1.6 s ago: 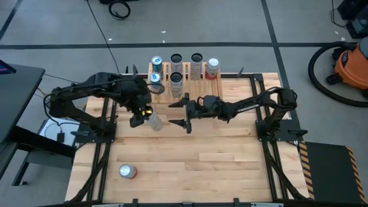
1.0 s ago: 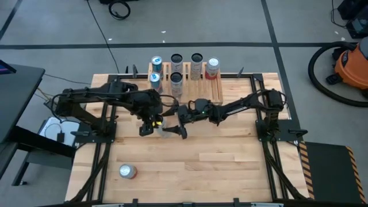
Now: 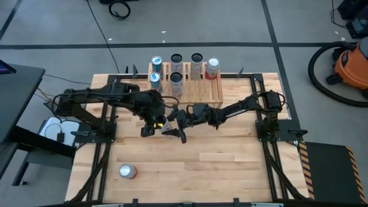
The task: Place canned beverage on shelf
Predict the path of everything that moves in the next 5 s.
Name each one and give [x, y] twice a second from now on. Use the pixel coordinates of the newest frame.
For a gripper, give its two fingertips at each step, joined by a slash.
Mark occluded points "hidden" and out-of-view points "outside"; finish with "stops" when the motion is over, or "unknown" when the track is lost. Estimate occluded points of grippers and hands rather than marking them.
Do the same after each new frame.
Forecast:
silver can with black top: [166, 126] [179, 113] [193, 99] [200, 89] [197, 87] stops
robot's left gripper: [161, 115]/[161, 126] [156, 107]/[156, 120] [148, 103]/[149, 116] [148, 101]/[149, 114] [148, 101]/[148, 114] [148, 101]/[148, 114] [148, 101]/[148, 114] [147, 101]/[148, 114] [147, 99]/[148, 112] [149, 100]/[149, 113] [148, 106]/[148, 119]
robot's right gripper: [162, 134]/[160, 124] [162, 127]/[162, 117] [179, 101]/[182, 90] [193, 94]/[197, 85] [191, 89]/[195, 81] [190, 87]/[195, 79] [189, 90]/[196, 78] [191, 88]/[198, 75] [199, 91]/[207, 77] [205, 91]/[214, 77] [207, 88]/[218, 75]

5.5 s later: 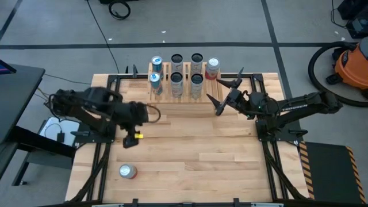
robot's left gripper: [142, 125]/[143, 137] [126, 149]/[130, 160] [122, 165]/[129, 174] [121, 167]/[132, 171] [119, 169]/[130, 172] [122, 167]/[133, 169] [118, 170]/[130, 171] [120, 169]/[131, 171] [120, 171]/[131, 172] [123, 171]/[128, 172] [126, 170]/[132, 171]
robot's right gripper: [206, 94]/[216, 80] [207, 100]/[215, 85] [207, 105]/[214, 89] [207, 107]/[214, 91] [206, 109]/[213, 93] [206, 111]/[212, 94] stops

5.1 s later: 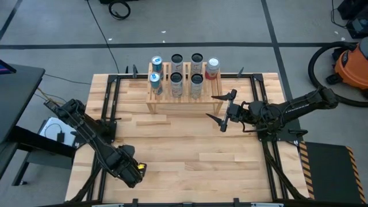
robot's left gripper: [126, 169]/[132, 170] [127, 166]/[134, 168] [129, 163]/[135, 165] [129, 161]/[135, 162] [127, 163]/[138, 165] [118, 172]/[135, 174] [120, 173]/[136, 175] [118, 171]/[135, 174] [118, 173]/[134, 175] [120, 174]/[133, 176] [122, 172]/[134, 176]

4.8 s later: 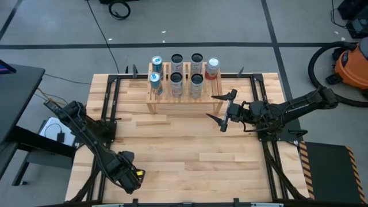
robot's left gripper: [122, 174]/[134, 177] [123, 171]/[135, 175] [126, 173]/[138, 178] [127, 174]/[138, 180] [128, 174]/[138, 180] [130, 172]/[139, 179] [136, 168]/[144, 176] [147, 164]/[154, 173] [152, 163]/[158, 172] [154, 164]/[160, 173] [157, 163]/[162, 173]
robot's right gripper: [206, 114]/[211, 97] [206, 113]/[211, 97] [206, 108]/[212, 91] [206, 112]/[210, 94] [207, 125]/[205, 108] [197, 142]/[193, 125] [187, 155]/[182, 140] [180, 167]/[171, 153] [167, 171]/[160, 158] [165, 174]/[156, 163] [164, 176]/[156, 167]

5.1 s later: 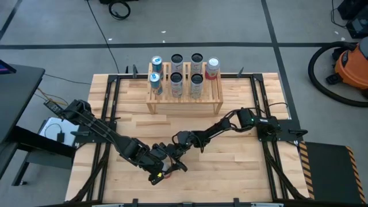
pink and white can: [164, 170] [165, 170] [161, 161] [159, 158] [157, 155] [177, 131] [197, 107] [211, 91] [217, 86] stops
robot's left gripper: [157, 162]/[162, 172] [157, 163]/[162, 173] [149, 152]/[155, 163] [146, 153]/[154, 163] [132, 154]/[141, 163] [131, 155]/[139, 165] [132, 154]/[140, 164] stops
robot's right gripper: [164, 176]/[157, 167] [164, 175]/[157, 167] [159, 167]/[154, 158] [159, 164]/[153, 155] [156, 158]/[152, 150] [161, 149]/[158, 136] [186, 112]/[188, 99] [210, 93]/[216, 82] [213, 89]/[217, 79] stops

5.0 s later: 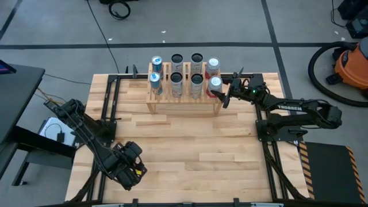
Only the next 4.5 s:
pink and white can: [214, 87] [214, 87] [214, 89] [213, 111] [211, 139] stops
robot's left gripper: [133, 154]/[142, 163] [133, 154]/[143, 163] [133, 143]/[143, 152] [130, 132]/[140, 141] [130, 132]/[140, 141] [132, 134]/[142, 143] [133, 134]/[143, 144] [135, 135]/[143, 146] [135, 136]/[144, 146] [137, 138]/[144, 149]
robot's right gripper: [211, 90]/[215, 79] [210, 91]/[215, 78] [215, 92]/[218, 79] [218, 89]/[222, 77] [222, 104]/[219, 89] [232, 115]/[221, 104] [229, 124]/[223, 112] [220, 121]/[225, 114] [212, 142]/[222, 137] [209, 147]/[221, 144]

